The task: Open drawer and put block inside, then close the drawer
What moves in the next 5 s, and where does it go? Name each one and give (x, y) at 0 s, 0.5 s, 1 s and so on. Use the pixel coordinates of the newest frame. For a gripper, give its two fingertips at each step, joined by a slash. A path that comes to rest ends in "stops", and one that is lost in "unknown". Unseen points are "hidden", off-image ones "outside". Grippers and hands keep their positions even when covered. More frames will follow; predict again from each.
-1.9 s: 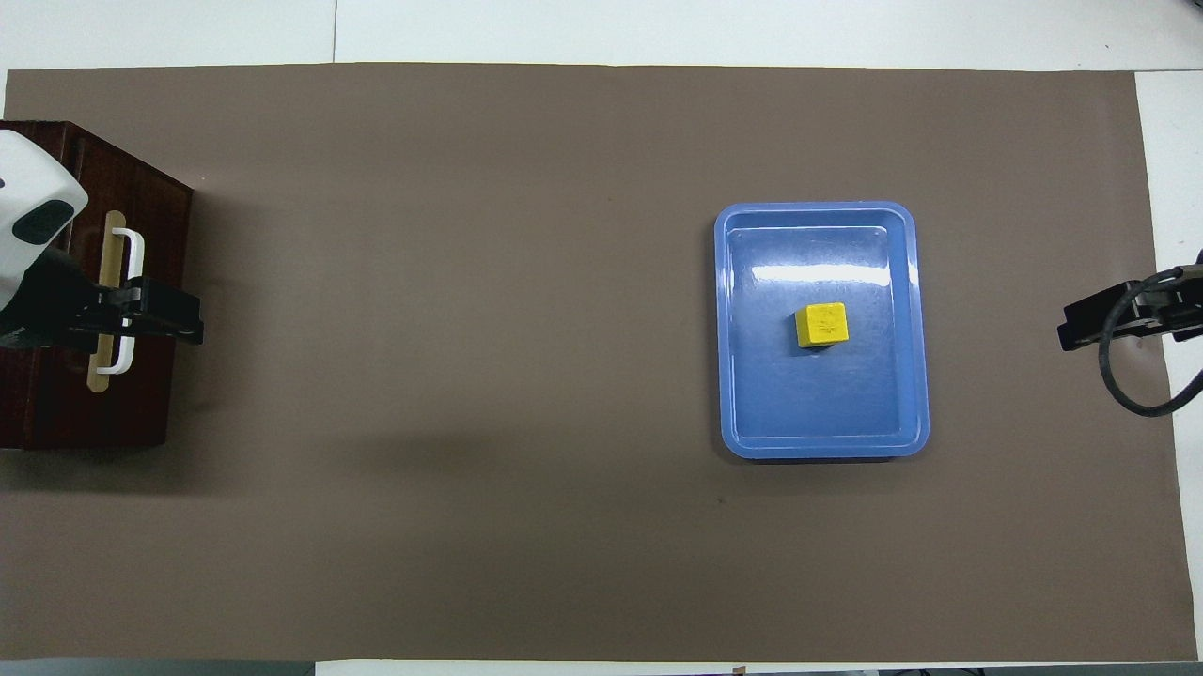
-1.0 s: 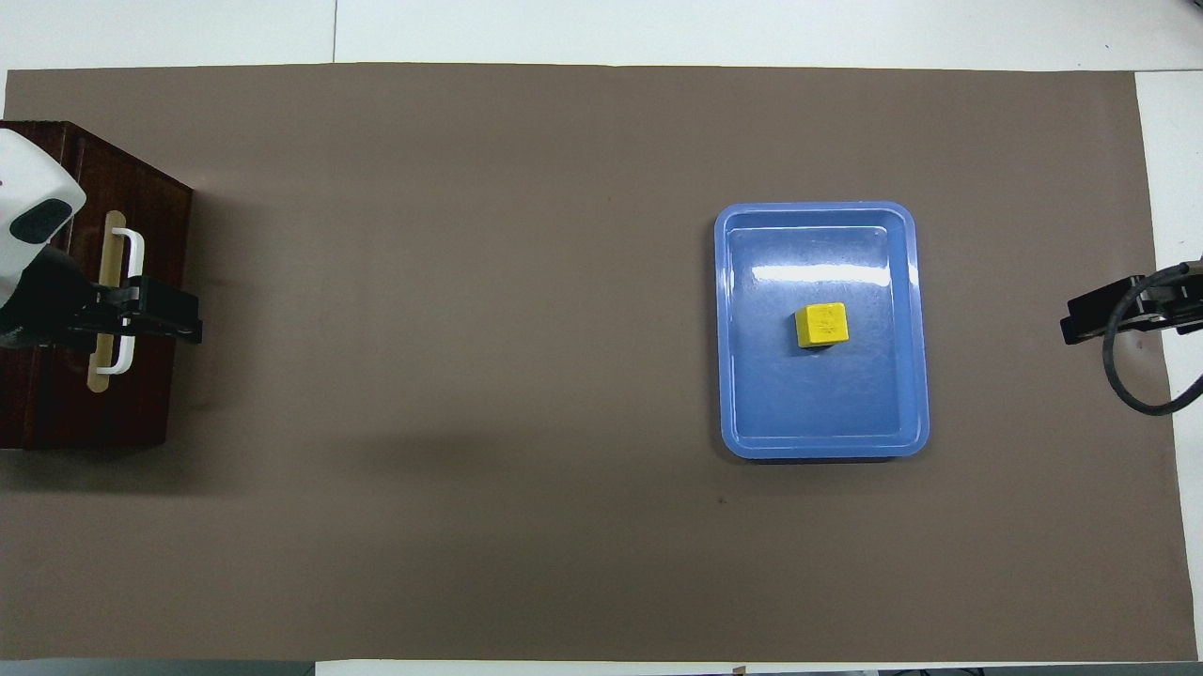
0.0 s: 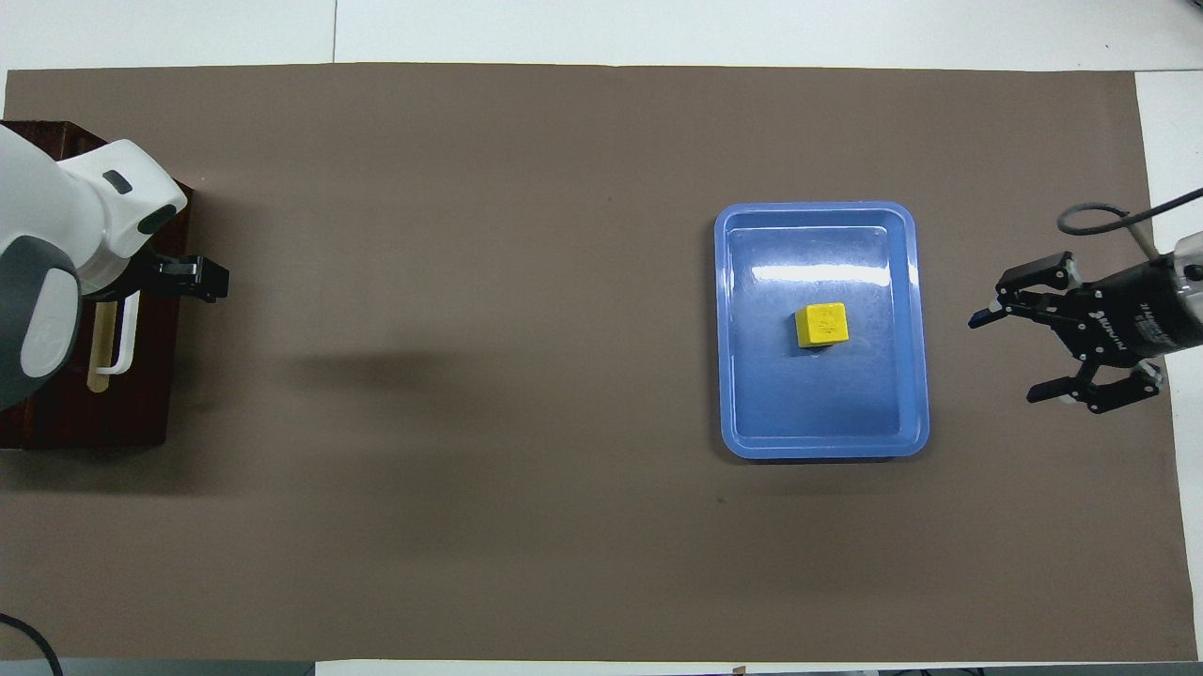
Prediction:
yellow block: (821, 325) (821, 325) (821, 325) (821, 325) (821, 325) (821, 325) (820, 321) (821, 298) (776, 250) (663, 231) (529, 252)
wooden drawer with white handle: (32, 293) (32, 293) (34, 293) (56, 293) (110, 295) (123, 295) stops
robot's left gripper: (215, 281)/(126, 272) (201, 286)/(116, 269) (210, 302)/(128, 285) (241, 303)/(161, 282) (287, 320)/(211, 294) (301, 324)/(225, 296) (310, 325)/(234, 299) (311, 313)/(228, 291) (311, 275)/(217, 280) (366, 255)/(299, 321) (406, 233)/(378, 320)
robot's right gripper: (973, 391)/(933, 319) (902, 392)/(880, 323) (875, 351)/(857, 285) (854, 343)/(837, 277) (846, 343)/(830, 278) (842, 345)/(826, 280) (836, 339)/(824, 289) (835, 316)/(828, 278) (806, 262)/(798, 216) (645, 250)/(643, 197) (526, 281)/(528, 229)

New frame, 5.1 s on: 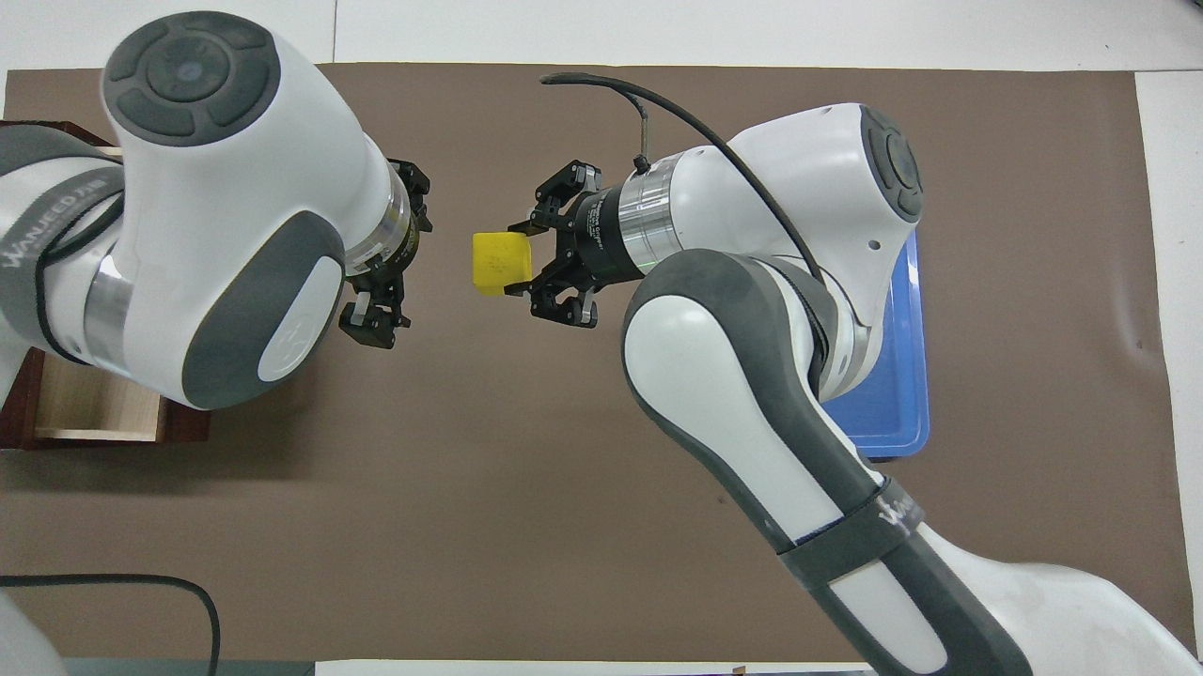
yellow block: (500, 261) (489, 282) (487, 285) (491, 282) (493, 282) (493, 282) (494, 281) (500, 278) (501, 278) (457, 270) (341, 252)
robot's left gripper: (418, 229)/(396, 316) (432, 223)/(429, 309) (450, 230)/(449, 315) (461, 228)/(461, 314) (468, 226)/(469, 312) (471, 231)/(471, 316) (476, 248)/(476, 306) (481, 254)/(480, 303) (487, 250)/(486, 299) (460, 251)/(456, 300) (278, 213)/(270, 262)
robot's right gripper: (515, 286)/(516, 234) (498, 309)/(501, 259) (499, 309)/(501, 259) (501, 307)/(504, 257) (502, 307)/(504, 257) (502, 307)/(505, 257) (504, 304)/(507, 253) (508, 302)/(511, 252) (510, 318)/(519, 232) (609, 257)/(622, 171) (809, 251)/(785, 166)

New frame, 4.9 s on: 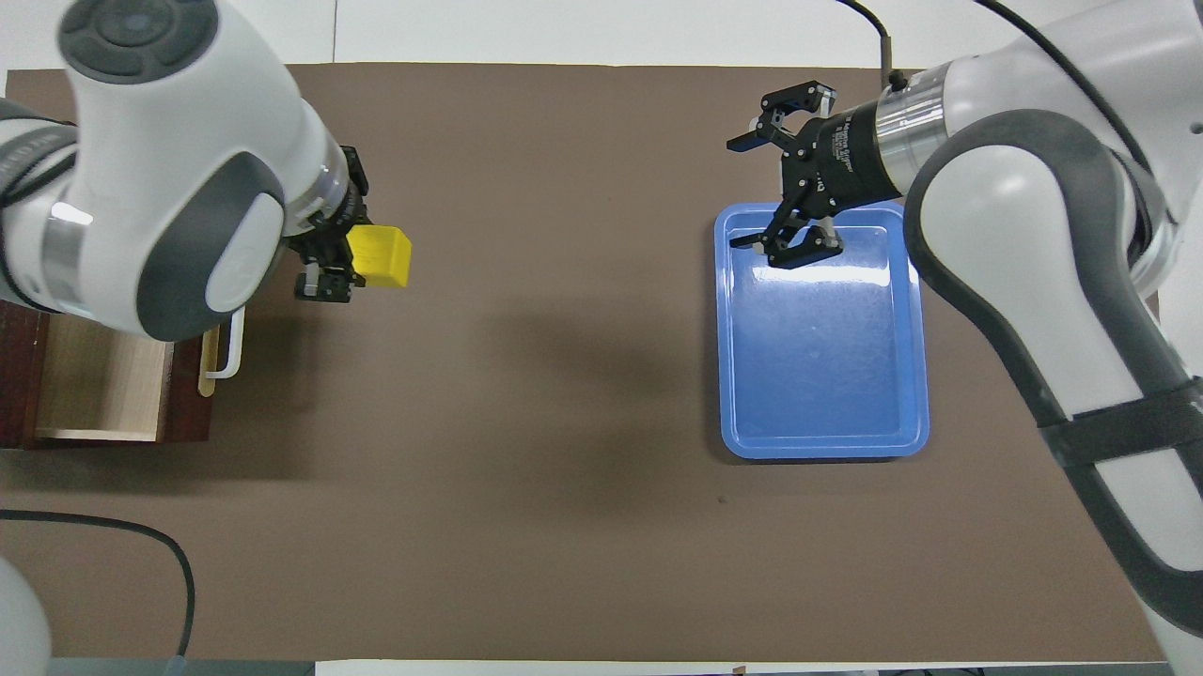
yellow block: (380, 255) (167, 239) (125, 250) (140, 271) (148, 286) (152, 297) (152, 297) (152, 297) hidden hidden hidden
wooden drawer with white handle: (130, 295) (130, 295) (130, 295) (130, 295) (130, 295) (130, 295) (130, 295) (130, 295) (119, 294) (78, 292) (34, 293)
robot's left gripper: (323, 220)/(315, 269) (112, 214)/(98, 266) (114, 222)/(102, 269) (135, 247)/(125, 291) (147, 266)/(137, 309) (149, 262)/(133, 323) (119, 215)/(101, 301) (240, 257)/(216, 333) (222, 264)/(197, 337) (143, 253)/(119, 327) (104, 253)/(77, 327)
robot's right gripper: (774, 245)/(761, 156) (948, 268)/(877, 218) (1091, 266)/(994, 259) (1156, 326)/(1049, 333) (1139, 338)/(1036, 344) (1155, 328)/(1049, 334) stops

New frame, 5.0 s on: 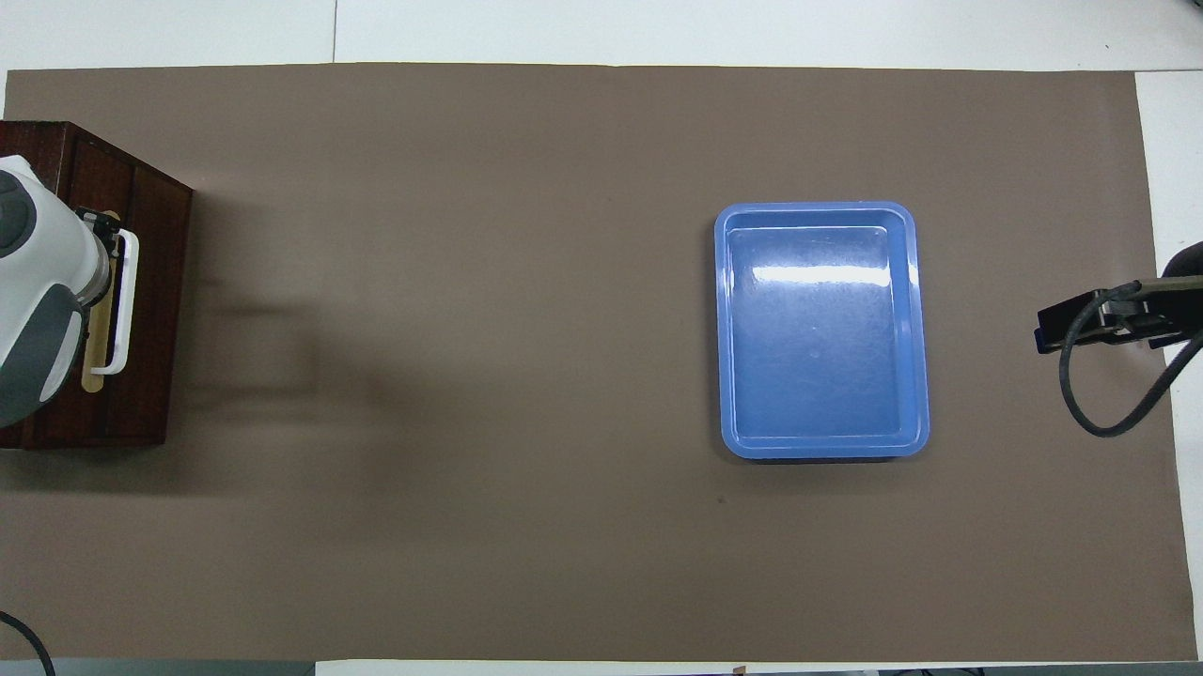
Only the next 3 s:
robot's left gripper: (104, 253)/(77, 327) (151, 249)/(123, 323) (180, 226)/(132, 307) (154, 265)/(64, 319) (144, 309)/(45, 329) (187, 313)/(87, 323) (187, 326)/(88, 326)

